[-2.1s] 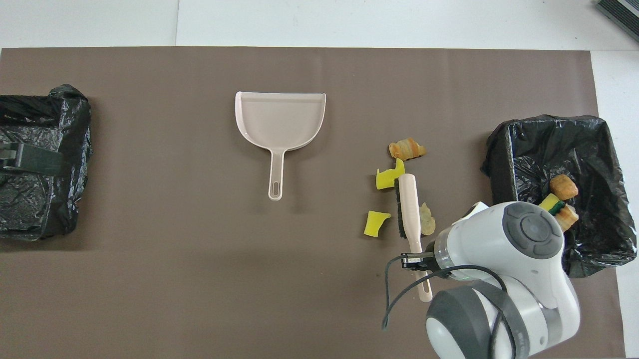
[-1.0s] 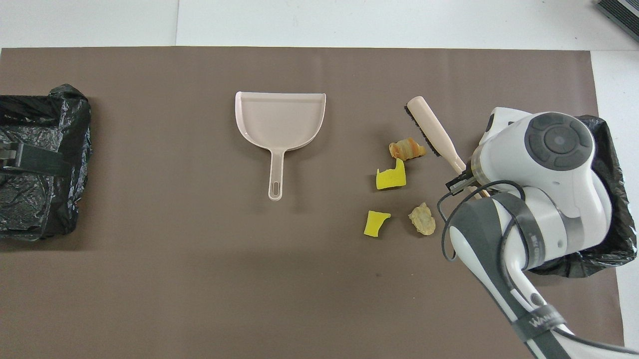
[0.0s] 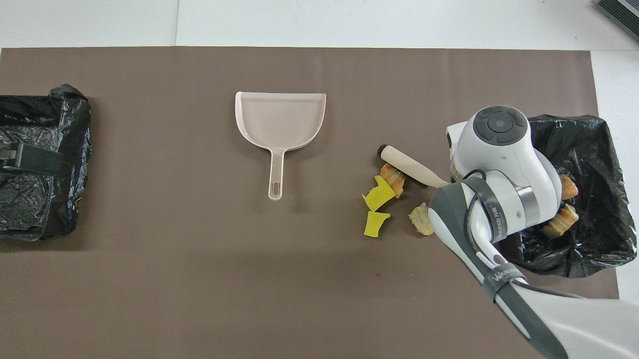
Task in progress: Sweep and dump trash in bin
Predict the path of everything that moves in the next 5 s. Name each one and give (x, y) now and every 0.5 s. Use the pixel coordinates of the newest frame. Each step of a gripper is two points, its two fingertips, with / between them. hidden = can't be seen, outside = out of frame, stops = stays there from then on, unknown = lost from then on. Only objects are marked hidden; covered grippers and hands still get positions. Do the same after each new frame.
beige hand brush: (422, 174) (414, 190) (442, 173) (480, 176) (476, 224) (457, 250) (446, 255) (443, 256) (439, 257) stops
orange striped croissant piece: (393, 178) (385, 209) stops
notched yellow sponge scrap: (378, 193) (367, 226) stops
small yellow sponge scrap: (375, 223) (365, 252) stops
robot's right gripper: (462, 190)/(457, 198) (451, 212)/(447, 221) (485, 188)/(478, 197) (514, 206)/(503, 210) (494, 266)/(483, 267) (464, 287)/(453, 288) (457, 290)/(446, 290) (455, 290)/(444, 290) (451, 290)/(441, 291) stops

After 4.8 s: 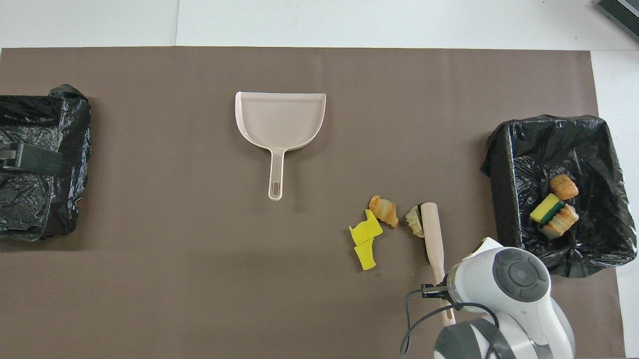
beige dustpan: (280, 130) (280, 130) (280, 130) (280, 130) (280, 130) (280, 130) (281, 130) (286, 130) (296, 128) stops
robot's left gripper: (63, 170)/outside (63, 170)/outside (63, 170)/outside (78, 165)/(16, 161) (198, 146)/(151, 135) (254, 136)/(216, 130) (289, 149)/(254, 145) (279, 149)/(262, 147) (283, 146)/(256, 142) (295, 170)/(268, 160) (278, 163)/(267, 157)

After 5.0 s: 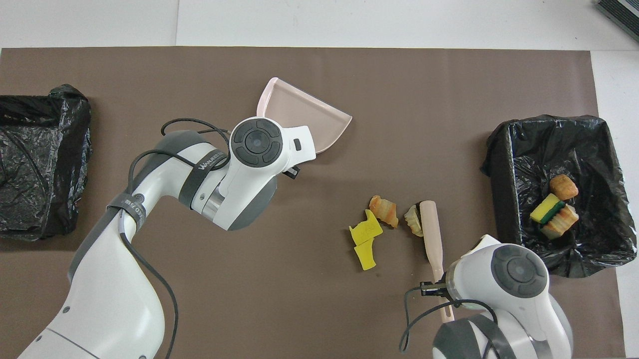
beige hand brush: (434, 255) (434, 255) (434, 255) (430, 255) (399, 260) (363, 266) (331, 266) (367, 242) (386, 235) (335, 253) (321, 251)
beige dustpan: (298, 126) (284, 148) (268, 191) (291, 223) (295, 228) (296, 230) (290, 225) (280, 212) (279, 209) (275, 206) (269, 202)
orange striped croissant piece: (383, 210) (383, 210) (383, 210) (383, 210) (368, 204) (354, 198) (350, 197) (350, 197) (345, 198) (311, 199) (298, 188)
notched yellow sponge scrap: (365, 228) (365, 228) (365, 228) (365, 228) (349, 226) (324, 224) (283, 218) (274, 210) (273, 208) (268, 205) (262, 193)
small yellow sponge scrap: (364, 254) (364, 254) (364, 254) (364, 254) (357, 254) (351, 254) hidden (288, 236) (287, 233) (283, 230) (276, 224)
pale bread scrap: (414, 219) (414, 219) (414, 219) (412, 220) (382, 224) (347, 227) (303, 224) (297, 215) (296, 212) (290, 208) (281, 193)
robot's left gripper: (277, 163)/(267, 157) (248, 177)/(240, 167) (224, 210)/(220, 197) (250, 239)/(250, 225) (253, 239)/(252, 226) (252, 239)/(252, 226) (242, 235)/(242, 222) (231, 226)/(229, 213) (231, 225)/(229, 213) (227, 224)/(225, 211) (223, 215)/(221, 203)
robot's right gripper: (447, 288)/(436, 289) (447, 288)/(436, 289) (447, 288)/(436, 289) (442, 289)/(432, 290) (420, 299)/(410, 300) (370, 299)/(360, 299) (335, 306)/(325, 308) (388, 278)/(378, 280) (404, 268)/(394, 269) (345, 291)/(335, 292) (333, 285)/(323, 286)

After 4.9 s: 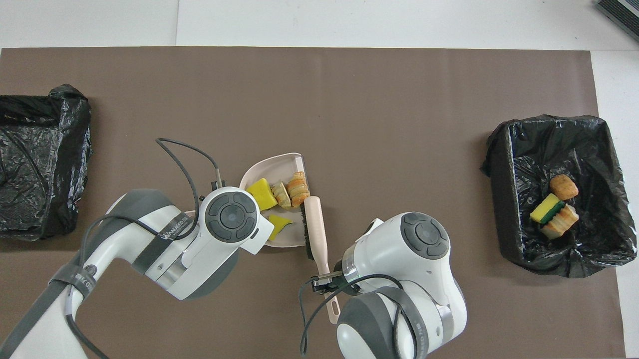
beige hand brush: (318, 251) (337, 247) (337, 259) (309, 287) (291, 295) stops
beige dustpan: (269, 202) (274, 196) (228, 182) (138, 161) (39, 150) (2, 146) hidden hidden hidden hidden (46, 100)
orange striped croissant piece: (298, 188) (304, 186) (259, 173) (171, 148) (55, 136) (7, 144) hidden (15, 143) stops
notched yellow sponge scrap: (262, 194) (266, 185) (220, 172) (128, 152) hidden hidden hidden hidden hidden hidden hidden
small yellow sponge scrap: (277, 225) (275, 218) (228, 206) (140, 189) hidden hidden hidden hidden hidden hidden hidden
pale bread scrap: (281, 193) (286, 189) (240, 175) (150, 154) hidden hidden (39, 159) stops
robot's left gripper: (222, 217)/(220, 205) (224, 200)/(224, 188) (196, 187)/(196, 175) (90, 174)/(90, 160) outside outside outside outside outside outside outside
robot's right gripper: (333, 287)/(323, 288) (354, 282)/(343, 284) (367, 289)/(357, 291) (320, 333)/(308, 334) (293, 334)/(283, 335) (298, 336)/(286, 337) (325, 316)/(283, 321) (380, 277)/(334, 286) (444, 219)/(399, 235) (516, 188)/(472, 204) (585, 182)/(537, 189)

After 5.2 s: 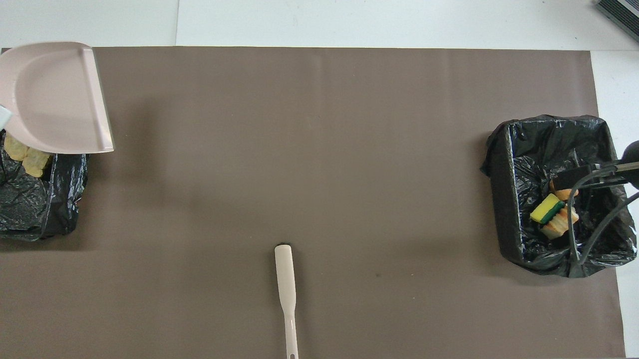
beige dustpan: (46, 100) (144, 93) (221, 100) (262, 111) (278, 122) (287, 129) stops
robot's left gripper: outside (101, 128)/(91, 117) (199, 147)/(186, 141) (253, 158)/(239, 155) (278, 166)/(265, 164) (295, 170)/(282, 170) (294, 162)/(278, 162) (270, 136)/(230, 139) (146, 151)/(95, 147) (72, 187)/(12, 178) (53, 191)/outside
robot's right gripper: (606, 178)/(556, 184) (612, 180)/(559, 180) (613, 179)/(560, 178) (611, 171)/(558, 170) stops

